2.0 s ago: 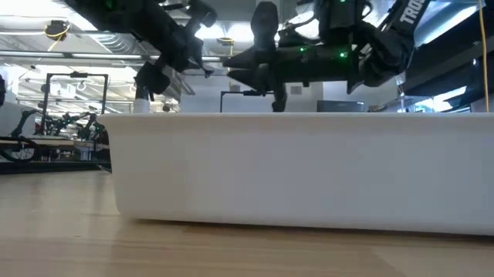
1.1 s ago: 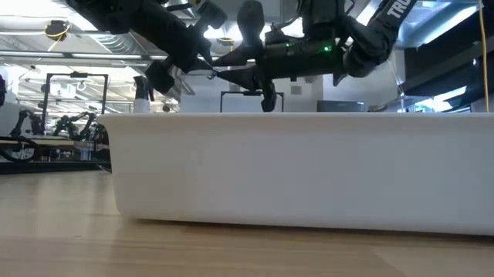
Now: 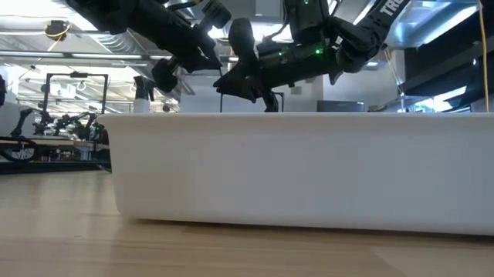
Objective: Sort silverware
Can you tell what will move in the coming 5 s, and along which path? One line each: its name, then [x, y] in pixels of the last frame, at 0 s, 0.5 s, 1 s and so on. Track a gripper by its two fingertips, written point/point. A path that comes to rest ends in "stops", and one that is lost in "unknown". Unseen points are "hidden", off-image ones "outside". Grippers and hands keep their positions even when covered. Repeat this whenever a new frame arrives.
iridescent metal utensil: [221, 73] [221, 74] [220, 73] [217, 71] [224, 74] [247, 82] [259, 88] [253, 85] [246, 92] [244, 98] [247, 93]
robot's left gripper: [221, 66]/[221, 65] [221, 65]/[221, 65] [221, 65]/[221, 65] [218, 69]/[225, 61] [212, 64]/[221, 57] [212, 48]/[221, 43] [239, 30]/[245, 27] [247, 61]/[253, 57] [239, 81]/[246, 79] [232, 96]/[239, 95] [241, 77]/[247, 74]
robot's right gripper: [217, 85]/[218, 87] [218, 87]/[218, 87] [217, 86]/[217, 86] [218, 85]/[218, 86] [227, 101]/[227, 101] [265, 101]/[265, 101] [283, 118]/[283, 118] [275, 108]/[275, 108] [276, 110]/[276, 110] [275, 100]/[275, 100] [283, 94]/[283, 94]

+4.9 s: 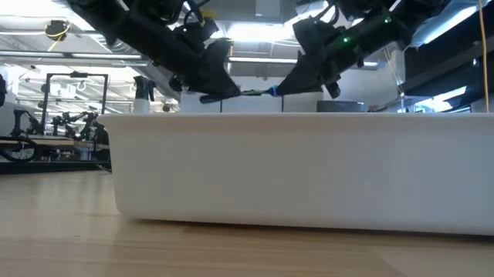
iridescent metal utensil: [244, 94] [260, 88] [276, 82] [292, 75] hidden hidden hidden hidden hidden hidden hidden
robot's left gripper: [236, 90]/[242, 88] [230, 53]/[237, 53] [207, 44]/[214, 46] [196, 36]/[201, 37] [192, 43]/[196, 44] [193, 42]/[196, 44] [198, 45]/[200, 46] [203, 47]/[204, 47] [203, 47]/[204, 47] [207, 50]/[209, 53] [210, 120]/[210, 120]
robot's right gripper: [278, 91]/[278, 91] [310, 91]/[310, 92] [363, 42]/[363, 42] [358, 82]/[358, 82] [431, 116]/[431, 116] [393, 145]/[393, 145] [383, 158]/[383, 158] [374, 154]/[381, 158] [372, 152]/[382, 159] [355, 42]/[362, 48] [323, 5]/[330, 11]

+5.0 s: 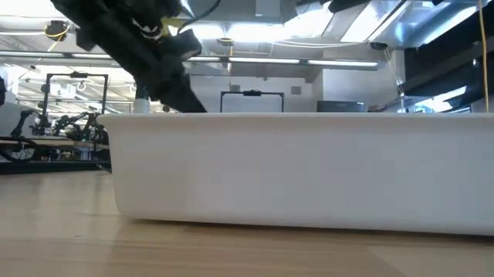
iridescent spoon: hidden hidden hidden hidden hidden hidden hidden [205, 36] [213, 33] [211, 23] [206, 14]
robot's left gripper: [210, 120]/[210, 120] [200, 135]/[199, 133] [207, 154]/[207, 153] [213, 181]/[214, 183] [203, 188]/[203, 188] [177, 175]/[177, 175] [177, 127]/[177, 127] [210, 47]/[210, 47] [220, 31]/[220, 31] [219, 25]/[219, 25] [214, 12]/[214, 12]
robot's right gripper: [323, 5]/[330, 11] [322, 13]/[329, 19] [321, 19]/[328, 24] [325, 23]/[332, 28] [325, 24]/[332, 29] [325, 23]/[332, 28] [312, 5]/[319, 11] [277, 32]/[286, 35] [249, 63]/[257, 61] [283, 30]/[283, 30] [299, 3]/[299, 3]

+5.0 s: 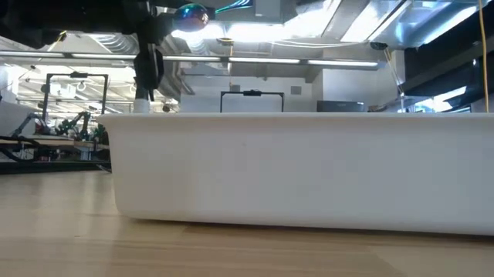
iridescent spoon: [206, 14] [206, 15] [206, 18] [205, 20] [206, 22] [208, 25] [211, 31] [218, 6] [216, 8] stops
robot's left gripper: [214, 12]/[214, 12] [214, 14]/[214, 14] [213, 17]/[213, 17] [213, 18]/[213, 18] [212, 17]/[212, 17] [212, 18]/[212, 18] [213, 25]/[213, 25] outside outside outside outside
robot's right gripper: [299, 3]/[299, 3] outside outside [237, 3]/[237, 3] [227, 7]/[227, 7] [222, 9]/[222, 9] [228, 16]/[228, 16] outside outside outside outside

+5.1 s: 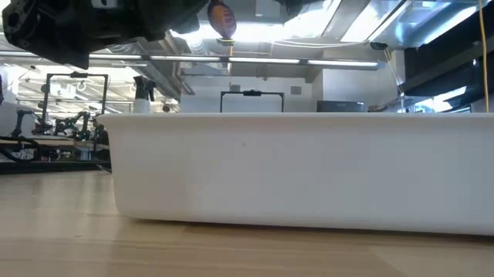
iridescent spoon: [219, 11] [219, 9] [226, 8] [231, 10] [246, 13] [261, 48] [270, 104] hidden hidden hidden hidden
robot's left gripper: outside outside outside outside outside [219, 44]/[197, 42] [207, 106]/[186, 110] [205, 111]/[184, 113] [201, 120]/[180, 122] stops
robot's right gripper: outside outside outside outside outside [280, 45]/[280, 45] [284, 128]/[284, 128] [268, 150]/[268, 150] stops

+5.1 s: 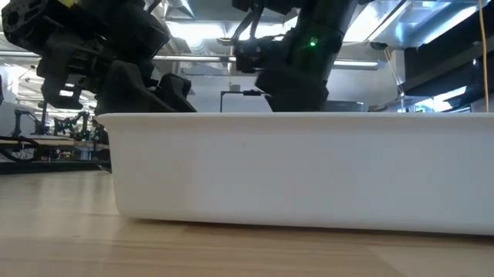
dark metal utensil: hidden hidden hidden hidden hidden hidden hidden [225, 111] [229, 73] [224, 42] [235, 28]
robot's left gripper: [200, 124]/[181, 123] [205, 72]/[202, 69] [177, 139]/[177, 136] [182, 141]/[171, 151] [187, 168]/[171, 182] [193, 180]/[183, 189] [186, 175]/[186, 175] [184, 114]/[184, 114] [194, 54]/[194, 54] [206, 12]/[206, 12] outside
robot's right gripper: [273, 153]/[275, 152] [259, 88]/[261, 88] [248, 67]/[249, 69] [246, 62]/[247, 65] [246, 62]/[247, 66] [246, 62]/[247, 66] [244, 48]/[245, 52] [264, 14]/[264, 14] [254, 9]/[254, 2] [239, 17]/outside [250, 28]/[253, 9]

